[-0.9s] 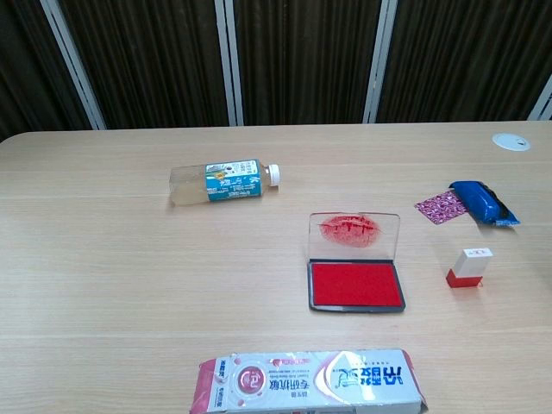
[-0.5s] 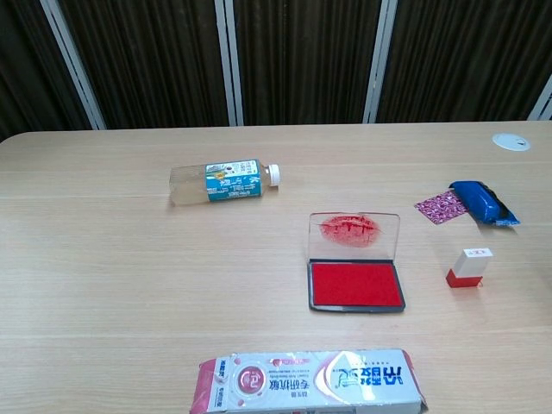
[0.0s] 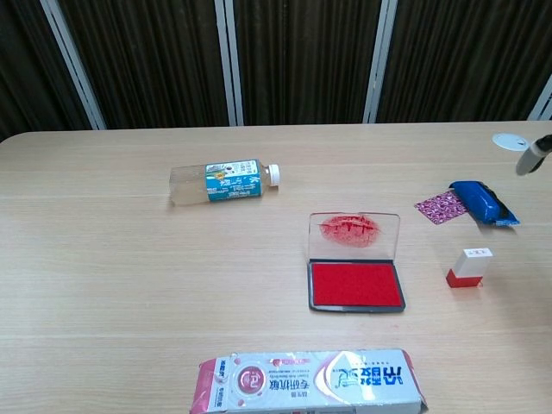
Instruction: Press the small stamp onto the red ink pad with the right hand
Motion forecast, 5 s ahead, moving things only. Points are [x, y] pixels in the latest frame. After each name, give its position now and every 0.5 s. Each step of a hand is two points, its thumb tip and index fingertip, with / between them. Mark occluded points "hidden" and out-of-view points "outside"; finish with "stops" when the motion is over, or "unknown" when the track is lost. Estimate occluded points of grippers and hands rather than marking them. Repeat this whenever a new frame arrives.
small white stamp with red base: [468, 268] [468, 268] [468, 268] [468, 268] [469, 267] [448, 245] [383, 248] [363, 265] [365, 273] [367, 270] [395, 249]
right robot hand: [550, 223]/[519, 173] [506, 256]/[481, 216] [478, 268]/[460, 239] [470, 268]/[458, 249] [471, 266]/[462, 252] [452, 243]/[444, 229] [388, 247]/[378, 233] [366, 264]/[356, 251] [366, 274]/[357, 261] [369, 271]/[359, 258] [398, 249]/[389, 236]

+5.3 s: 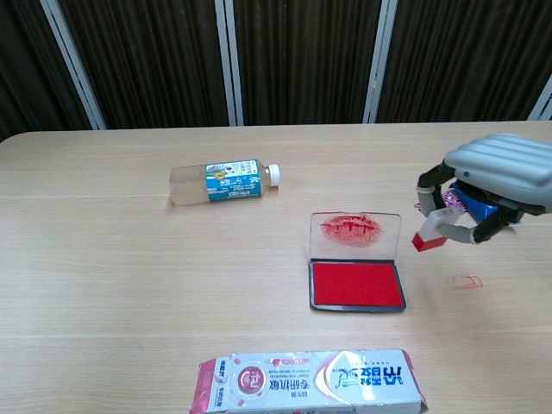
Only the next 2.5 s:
small white stamp with red base: [436, 229] [474, 254] [479, 259] stops
right robot hand: [439, 229]/[430, 216] [476, 253]/[467, 241] [481, 258]/[469, 245] [490, 268]/[469, 249] [513, 239]/[477, 186] outside

